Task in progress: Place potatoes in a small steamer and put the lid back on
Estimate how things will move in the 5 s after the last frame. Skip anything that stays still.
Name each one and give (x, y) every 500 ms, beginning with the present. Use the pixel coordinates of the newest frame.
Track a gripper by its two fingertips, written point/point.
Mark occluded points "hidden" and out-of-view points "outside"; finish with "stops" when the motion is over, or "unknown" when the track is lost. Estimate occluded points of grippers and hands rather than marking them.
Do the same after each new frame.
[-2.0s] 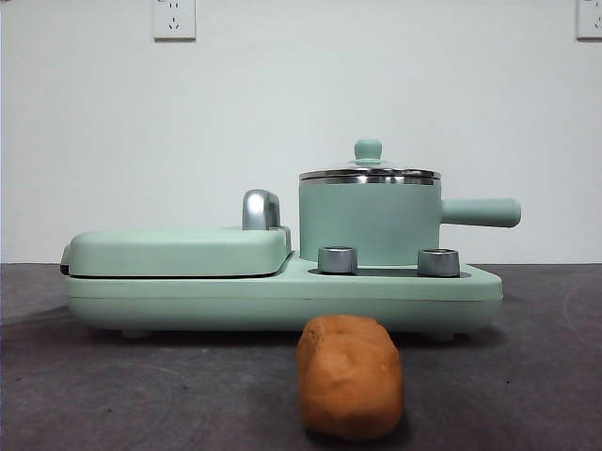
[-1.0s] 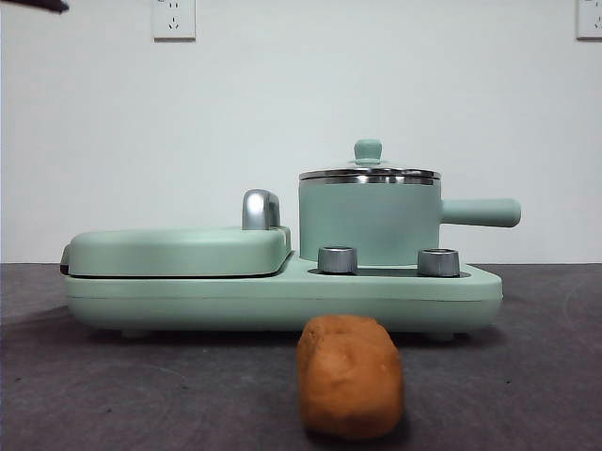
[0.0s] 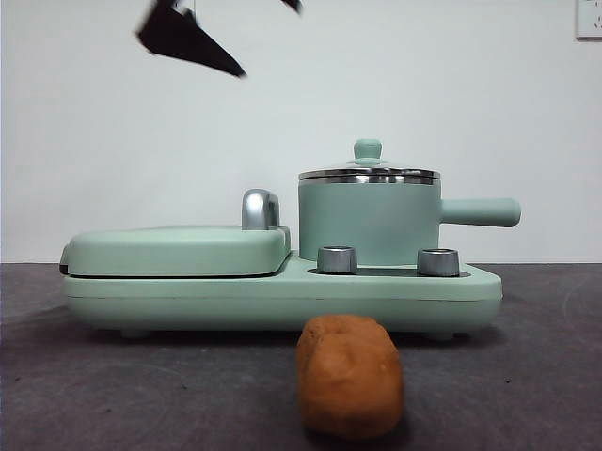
glass lid with green knob: (370, 167) (370, 167) (370, 167) (370, 167) (352, 151) (309, 112) (241, 97) (171, 108) (160, 108) (165, 107) (165, 107)
orange-brown potato: (350, 378) (350, 378) (350, 378) (350, 378) (350, 378) (350, 378) (350, 378) (354, 377) (349, 287) (325, 106) hidden
left gripper: (245, 75)/(300, 11) (318, 133)/(375, 102) (341, 152)/(392, 135) (353, 158)/(389, 152) (338, 139)/(366, 136) (294, 94)/(324, 91) (227, 77)/(256, 76) (159, 89)/(188, 90) (148, 90)/(176, 91) stops
right gripper: outside outside outside outside outside outside (336, 167)/(446, 226) (277, 337)/(393, 348) (308, 302)/(388, 288) (304, 122)/(358, 125) (344, 188)/(398, 193)

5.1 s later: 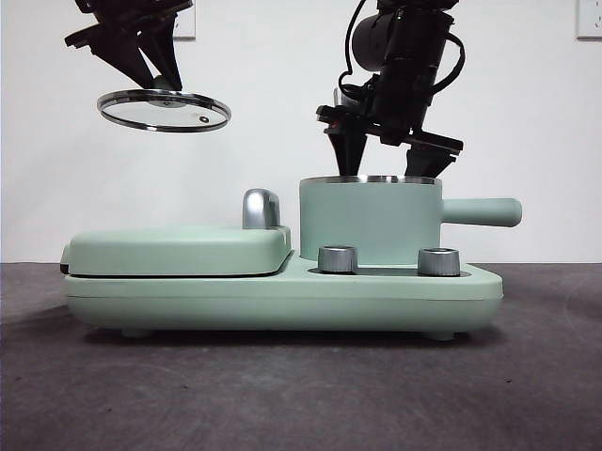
glass lid with green knob: (165, 107) (180, 106) (228, 101) (329, 101) (370, 142) (372, 161) (371, 167) stops
left gripper: (151, 88)/(180, 89) (166, 86)/(195, 87) (213, 80)/(242, 81) (312, 81)/(342, 78) (354, 128)/(383, 123) (357, 149)/(385, 145) (356, 158)/(384, 155) (346, 151)/(384, 144) (251, 16)/(296, 0) outside outside
right gripper: (352, 201)/(406, 207) (348, 92)/(404, 111) (483, 16)/(553, 49) outside outside outside outside outside outside outside outside

